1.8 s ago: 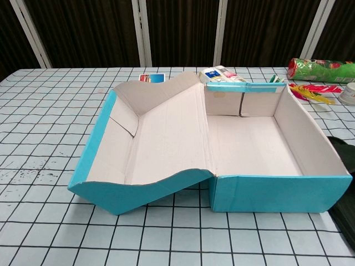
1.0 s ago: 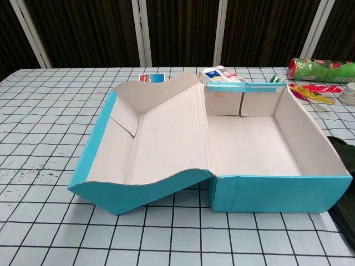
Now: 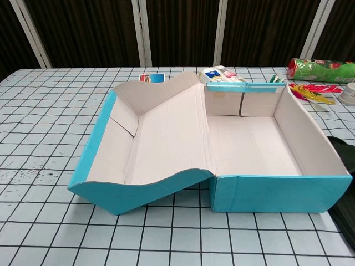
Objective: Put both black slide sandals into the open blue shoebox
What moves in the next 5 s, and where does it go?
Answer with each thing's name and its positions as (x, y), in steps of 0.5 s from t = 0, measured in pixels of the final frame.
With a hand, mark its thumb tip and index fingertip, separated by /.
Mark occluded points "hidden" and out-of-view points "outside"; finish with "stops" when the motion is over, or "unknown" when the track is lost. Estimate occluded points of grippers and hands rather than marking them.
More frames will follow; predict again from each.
black slide sandal: (352, 190) (352, 190) (352, 190) (352, 190) (352, 185) (354, 123) (354, 47) (336, 42) (316, 63) (300, 91) (282, 103)
five-fingered robot hand: outside outside (354, 183)/(341, 137) (349, 188)/(322, 130) (350, 180)/(327, 147) outside outside outside (319, 46)/(293, 27) (301, 72)/(283, 52) (283, 86)/(266, 67)

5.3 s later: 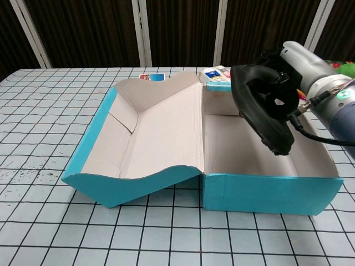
black slide sandal: (265, 105) (247, 112) (235, 113) (234, 123) (237, 136) (242, 144) (243, 150) (242, 152) (239, 152) stops
five-fingered robot hand: (267, 89)/(250, 69) (251, 95)/(234, 75) (240, 99)/(225, 79) (238, 108)/(223, 87) (239, 120)/(224, 100) (243, 130)/(227, 111) (243, 136)/(227, 116) (239, 136)/(225, 117) (235, 135)/(222, 114) (240, 130)/(227, 108) (264, 101)/(254, 78)

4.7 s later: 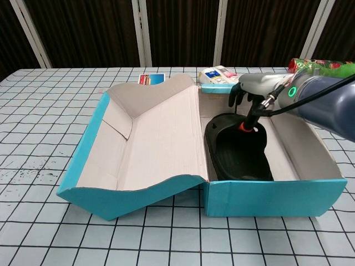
five-fingered robot hand: (244, 128)/(231, 106) (277, 84)/(270, 60) outside outside outside outside outside outside outside outside outside

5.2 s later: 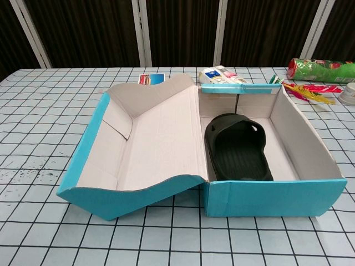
black slide sandal: hidden hidden (325, 84) (300, 80) (308, 84) (297, 91) (285, 98) (279, 106) (277, 111) (276, 118) (274, 129)
five-fingered robot hand: outside outside (339, 85)/(333, 60) (317, 74)/(309, 53) (327, 70)/(319, 55) (315, 73)/(307, 64) (299, 86)/(296, 74) (289, 98)/(291, 81) (284, 104)/(290, 86) (283, 112)/(289, 93) (282, 125)/(285, 104)

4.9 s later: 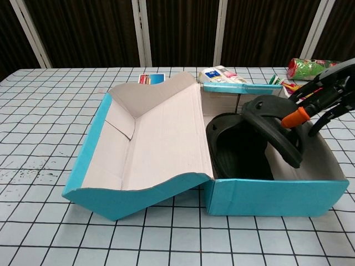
blue shoebox: (206, 148) (207, 148) (208, 149) (208, 149) (210, 149) (211, 149) (210, 149) (209, 152) (211, 153) (213, 153) (219, 153)
black slide sandal: (239, 151) (240, 151) (241, 152) (241, 151) (242, 150) (242, 150) (242, 150) (241, 152) (243, 153) (245, 154) (250, 154)
black slide sandal: (274, 127) (273, 134) (272, 139) (270, 141) (269, 142) (269, 142) (267, 142) (266, 143) (272, 143) (275, 143) (281, 143)
five-fingered robot hand: (282, 124)/(285, 103) (281, 133)/(285, 107) (280, 142)/(283, 112) (277, 146)/(280, 114) (277, 151)/(280, 117) (278, 157)/(280, 119) (277, 162)/(278, 122) (278, 167)/(276, 119) (282, 173)/(277, 115) (287, 171)/(278, 112) (297, 167)/(280, 109)

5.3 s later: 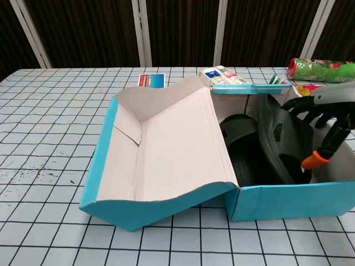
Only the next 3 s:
black slide sandal: (285, 143) (285, 143) (285, 143) (285, 143) (286, 147) (291, 148) (294, 148)
five-fingered robot hand: (302, 165)/(281, 108) (309, 155)/(284, 100) (293, 126)/(275, 92) (266, 99)/(261, 105) (262, 117)/(257, 120) (264, 113)/(258, 116) (283, 75)/(270, 61)

